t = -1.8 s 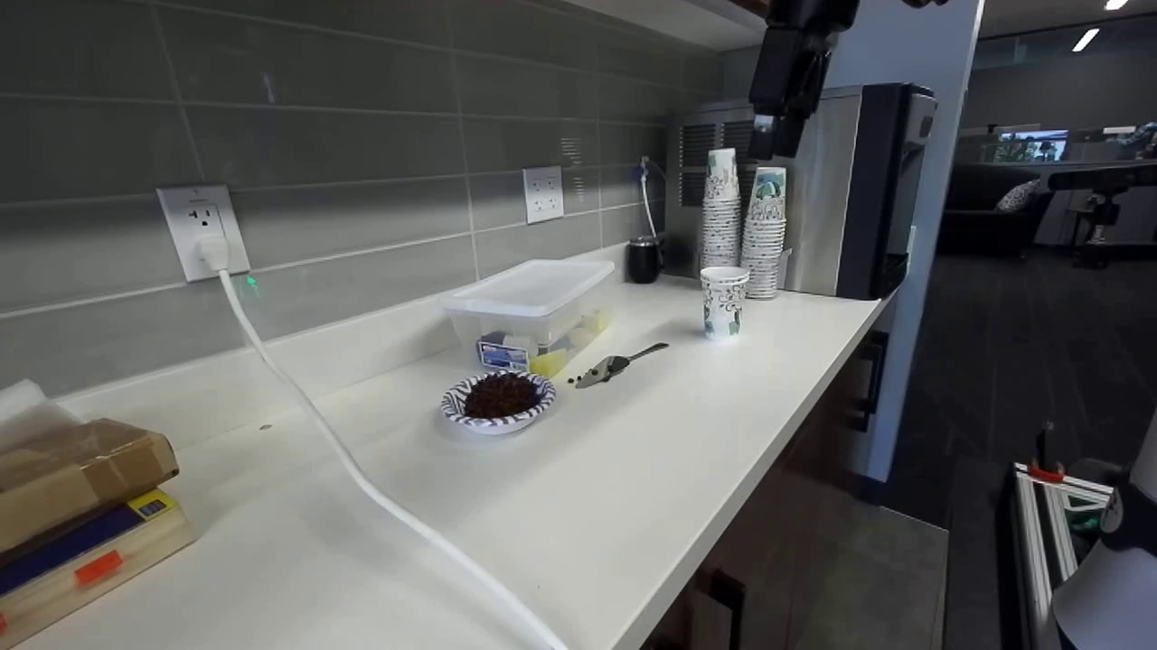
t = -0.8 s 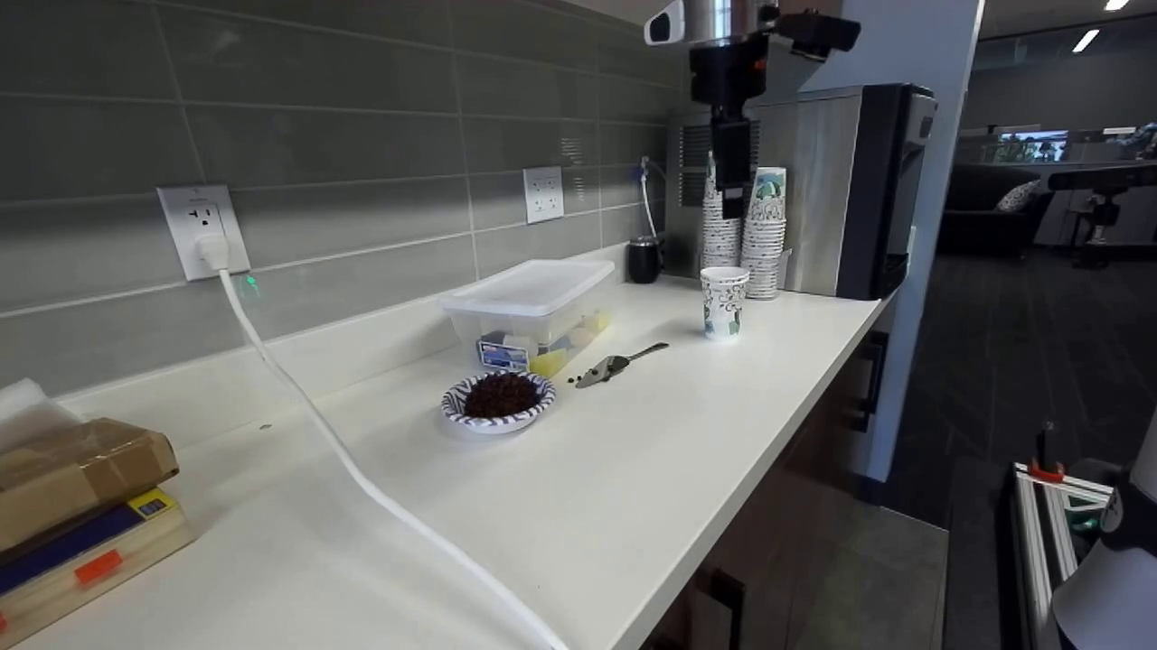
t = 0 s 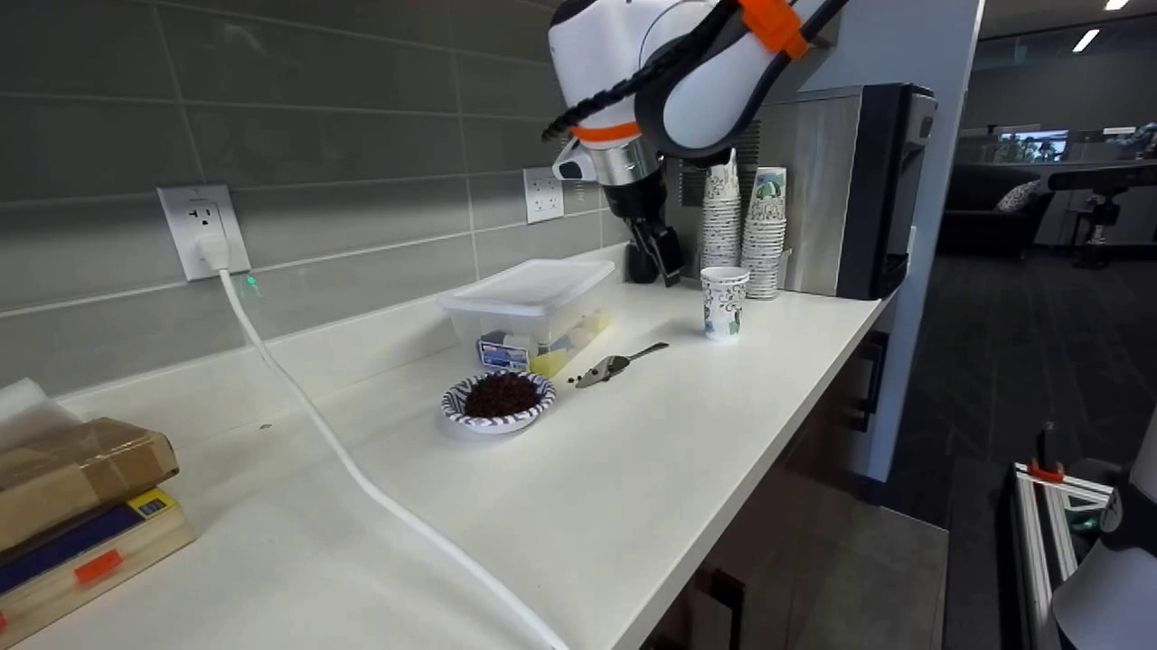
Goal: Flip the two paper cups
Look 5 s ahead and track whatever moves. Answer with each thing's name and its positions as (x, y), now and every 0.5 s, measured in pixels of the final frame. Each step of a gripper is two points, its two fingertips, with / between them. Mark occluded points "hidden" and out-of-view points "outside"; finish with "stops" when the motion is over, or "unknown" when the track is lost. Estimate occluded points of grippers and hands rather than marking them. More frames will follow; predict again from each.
gripper: (645, 248)/(671, 281) (636, 271)/(667, 303) (657, 285)/(691, 315) (681, 304)/(716, 332) (697, 316)/(732, 343) (695, 321)/(733, 344) (706, 320)/(748, 337) (710, 312)/(752, 327) (700, 302)/(742, 317) (727, 302)/(769, 316) (741, 304)/(769, 317)

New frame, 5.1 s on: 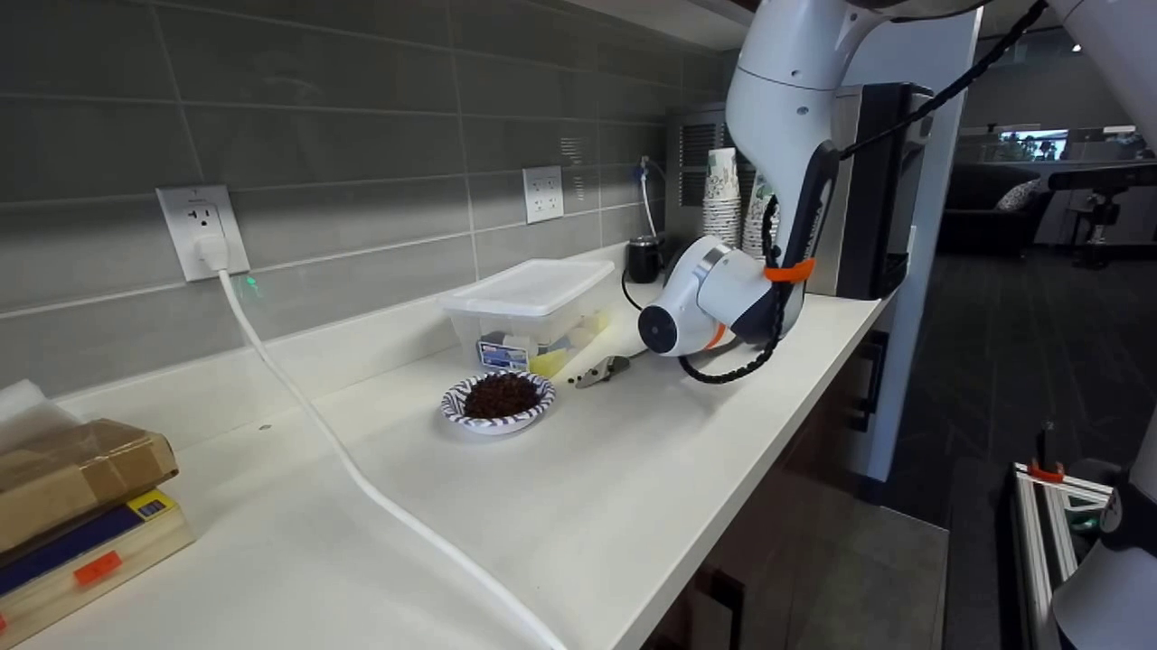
gripper: (743, 304)/(768, 317) (731, 304)/(753, 320) (703, 267)/(718, 286) (724, 256)/(730, 279) (722, 258)/(718, 284) (715, 246)/(704, 271) (718, 245)/(699, 265) (718, 240)/(695, 255) (727, 251)/(702, 264) (738, 258)/(712, 269) (746, 263)/(719, 272)

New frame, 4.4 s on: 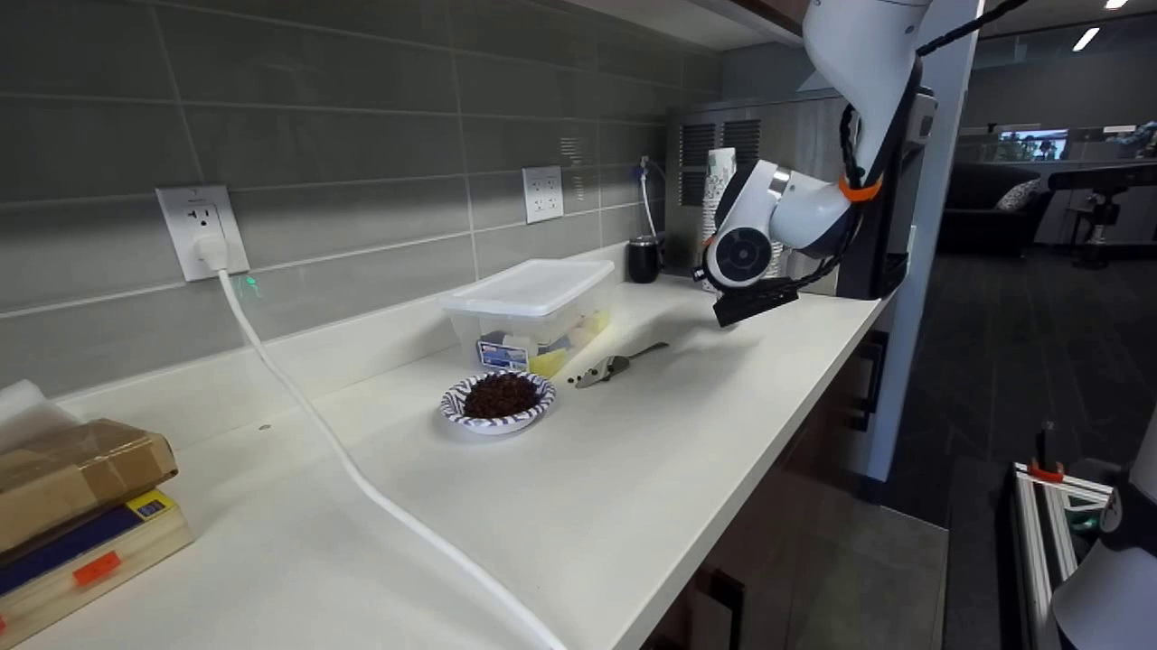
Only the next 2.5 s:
gripper: (735, 257)/(709, 268) (747, 263)/(720, 272) (745, 265)/(718, 274) (753, 269)/(719, 280) (761, 269)/(717, 282) (766, 251)/(721, 262)

